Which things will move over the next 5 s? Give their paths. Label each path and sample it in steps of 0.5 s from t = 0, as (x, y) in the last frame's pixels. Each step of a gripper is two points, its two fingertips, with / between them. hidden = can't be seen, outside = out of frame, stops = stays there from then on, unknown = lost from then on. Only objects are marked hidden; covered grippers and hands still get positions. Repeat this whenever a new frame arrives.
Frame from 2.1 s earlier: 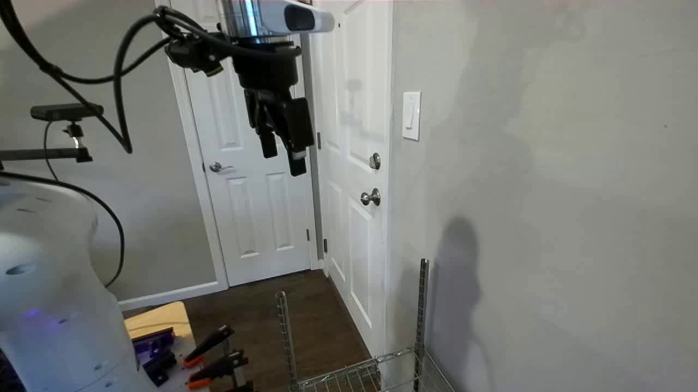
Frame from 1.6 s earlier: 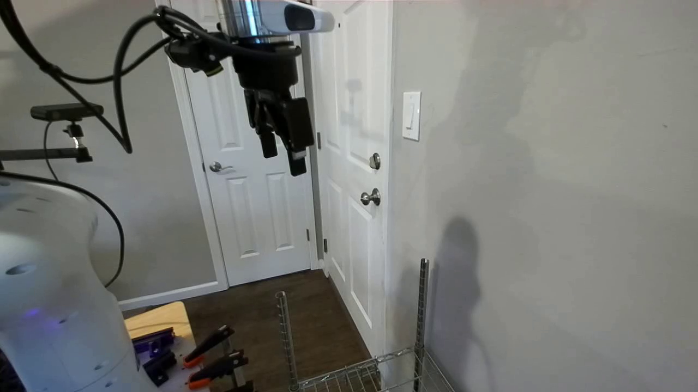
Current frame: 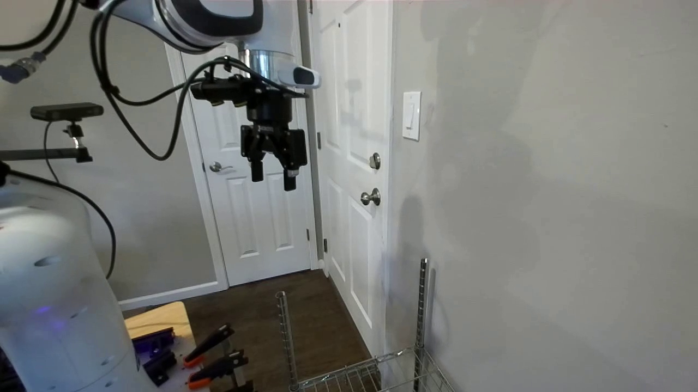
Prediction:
gripper: (289, 190)/(260, 182) (307, 171)/(278, 164) (322, 177)/(294, 168) (318, 213)/(292, 200) (329, 216)/(303, 205) (342, 209)/(316, 199) (347, 204)/(321, 194) stops

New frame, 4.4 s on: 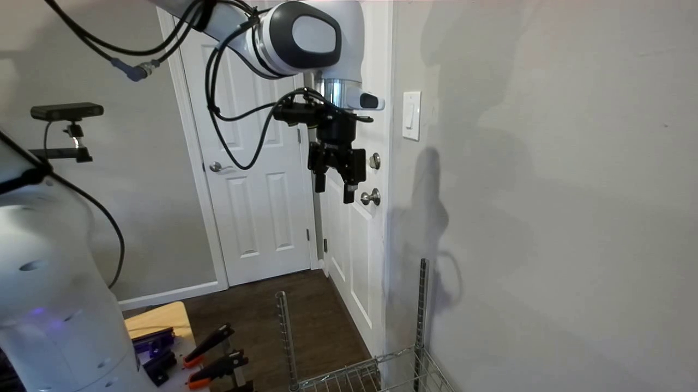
gripper: (347, 203)/(322, 193) (347, 203)/(322, 193) (347, 203)/(322, 193) (347, 203)/(322, 193) (347, 203)/(322, 193) (348, 205)/(322, 195) (350, 203)/(324, 194) (369, 190)/(341, 184) (389, 173)/(358, 172) (397, 159)/(366, 164) (401, 147)/(370, 157)

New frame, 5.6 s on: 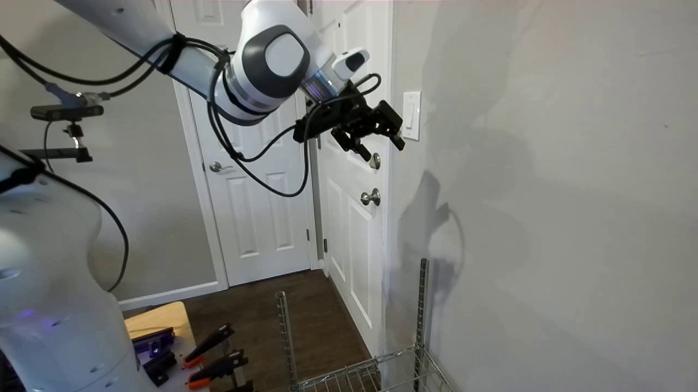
gripper: (401, 148)/(370, 159) (401, 148)/(371, 158) (403, 109)/(374, 128) (405, 94)/(377, 117) (404, 94)/(376, 116) (390, 94)/(362, 115) (379, 93)/(351, 113) (379, 93)/(352, 113) (381, 108)/(353, 126) (377, 120)/(350, 136) (372, 109)/(346, 126)

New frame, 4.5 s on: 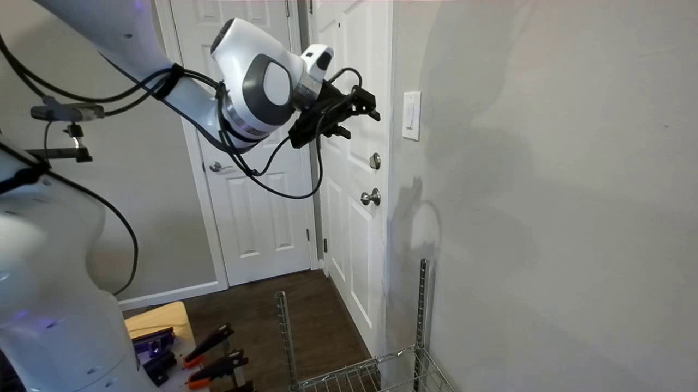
gripper: (377, 120)/(350, 136) (372, 109)/(346, 126) (372, 110)/(346, 126) (364, 75)/(341, 97) (356, 49)/(333, 75) (358, 49)/(336, 75) (369, 54)/(345, 79) (367, 72)/(343, 95) (364, 90)/(340, 111) (368, 96)/(343, 116) (375, 101)/(349, 120)

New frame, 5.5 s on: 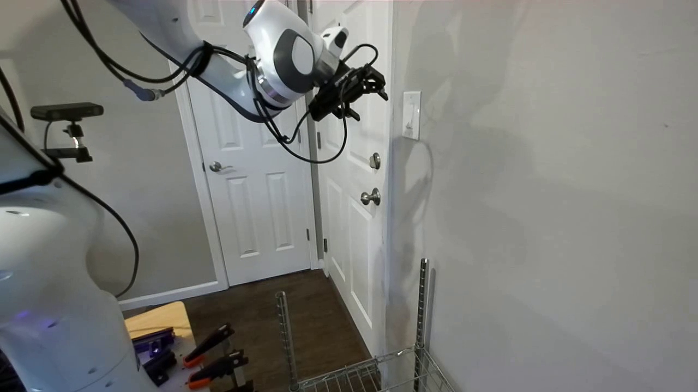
gripper: (385, 100)/(360, 118) (387, 100)/(361, 119) (387, 102)/(361, 120) (389, 121)/(363, 137) (380, 132)/(355, 147) (379, 128)/(354, 144) (385, 127)/(360, 143) (389, 131)/(363, 146) (389, 129)/(364, 144) (391, 124)/(366, 140) (394, 125)/(369, 140)

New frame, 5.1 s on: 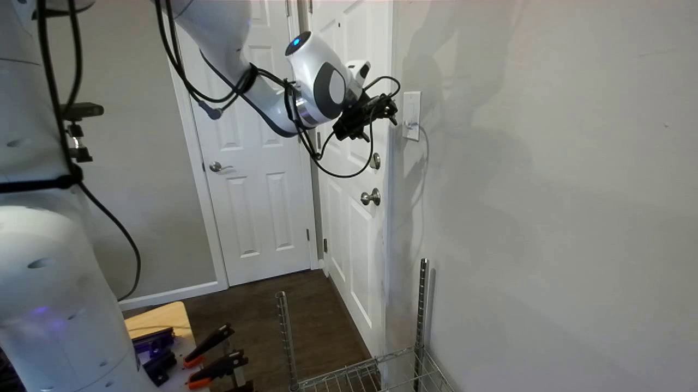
gripper: (394, 124)/(369, 140) (399, 121)/(374, 137) (400, 121)/(375, 137) (401, 120)/(376, 136) (405, 123)/(379, 140) (406, 127)/(380, 143) (407, 127)/(381, 143) (407, 127)/(382, 143) stops

